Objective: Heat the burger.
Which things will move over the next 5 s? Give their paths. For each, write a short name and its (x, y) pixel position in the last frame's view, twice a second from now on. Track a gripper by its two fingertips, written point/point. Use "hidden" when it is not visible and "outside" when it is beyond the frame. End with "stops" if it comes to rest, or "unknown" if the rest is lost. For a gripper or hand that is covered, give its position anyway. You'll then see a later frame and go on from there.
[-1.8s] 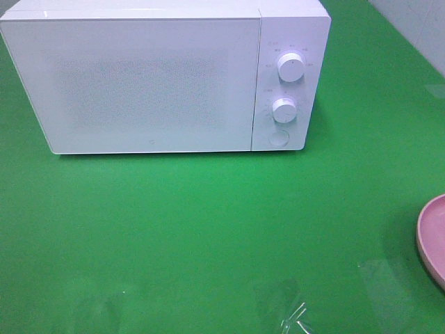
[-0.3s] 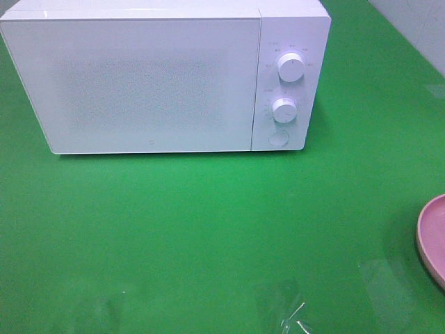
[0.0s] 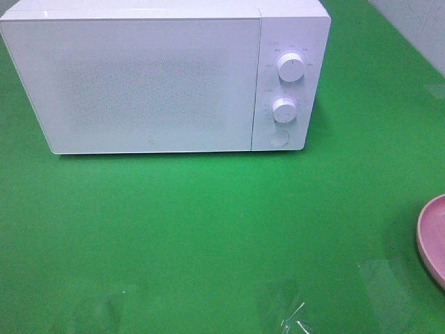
black robot gripper: outside outside outside outside outside (323, 108)/(326, 111) (310, 119)/(312, 121) (299, 134)/(302, 138) (302, 152)/(304, 156) (300, 159)/(302, 163) (293, 154)/(295, 158)

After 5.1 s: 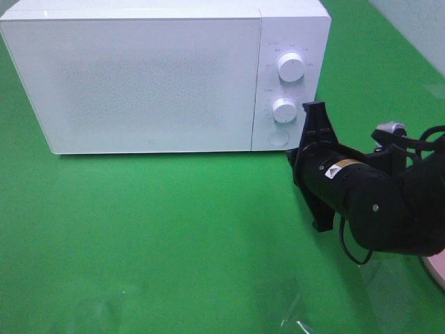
white microwave door: (138, 86) (138, 86) (138, 86) (138, 86) (133, 97) (127, 110) (121, 124) (92, 146) (70, 160) stops
black robot gripper: (292, 152)/(293, 157) (286, 143)/(287, 147) (283, 140)/(283, 144) (279, 138)/(280, 142) (278, 137)/(278, 141) (277, 137)/(278, 141) (277, 136)/(278, 141) (277, 136)/(278, 141) (280, 138)/(280, 142) (283, 147)/(285, 151) (282, 164)/(290, 171)

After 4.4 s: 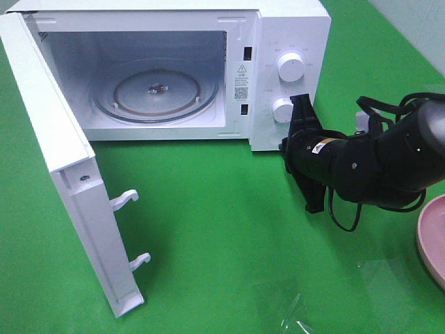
black robot gripper: (283, 143)/(284, 148) (283, 161)/(289, 167) (282, 178)/(294, 186) (282, 195)/(299, 205) (323, 249)/(348, 248) (372, 240)/(400, 232) (400, 235)/(431, 222) (398, 247)/(431, 232) (395, 260)/(431, 242) (401, 261)/(431, 244) (406, 263)/(431, 246)

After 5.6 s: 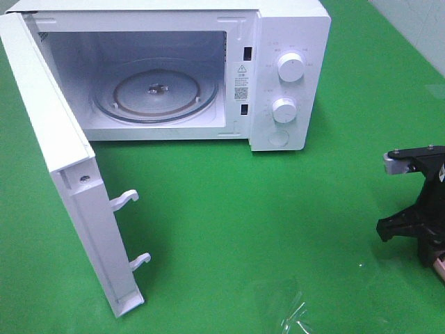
pink plate: (444, 240) (444, 237) hidden hidden hidden hidden (437, 198) (410, 188) (372, 175) (334, 168) (300, 168)
burger: hidden hidden hidden hidden hidden hidden (442, 170) (412, 163) (363, 148) (315, 137) (277, 139)
black robot gripper: (426, 263)/(437, 253) (433, 255)/(442, 248) (441, 248)/(444, 241) outside outside outside (437, 254)/(439, 242) (418, 234)/(421, 221) (387, 214)/(391, 198) (357, 202)/(361, 185) (335, 199)/(339, 183)

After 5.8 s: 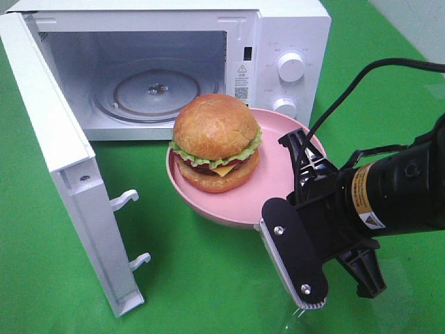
pink plate: (245, 168) (222, 164) (207, 148) (191, 144) (176, 129) (165, 115) (150, 101) (149, 90) (152, 84) stops
burger: (216, 143) (194, 141) (180, 125) (169, 121) (153, 107) (142, 93) (129, 80) (130, 69) (135, 63) stops
black robot gripper: (300, 195)/(305, 178) (282, 186)/(287, 170) (268, 170)/(273, 155) (242, 162)/(246, 148) (219, 144)/(222, 131) (198, 129)/(202, 117) (178, 115)/(181, 103) (172, 105)/(175, 94) stops

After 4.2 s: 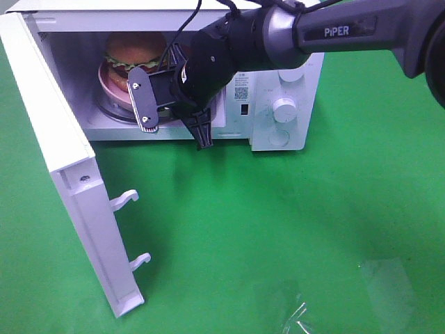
black robot gripper: (172, 98)/(175, 88) (172, 101)/(175, 90) (170, 104)/(173, 90) (170, 112)/(171, 84) (173, 124)/(174, 78) (184, 138)/(184, 77) (200, 145)/(196, 70) (219, 149)/(230, 70) (252, 164)/(274, 85) (317, 182)/(343, 122) (382, 200)/(412, 160)

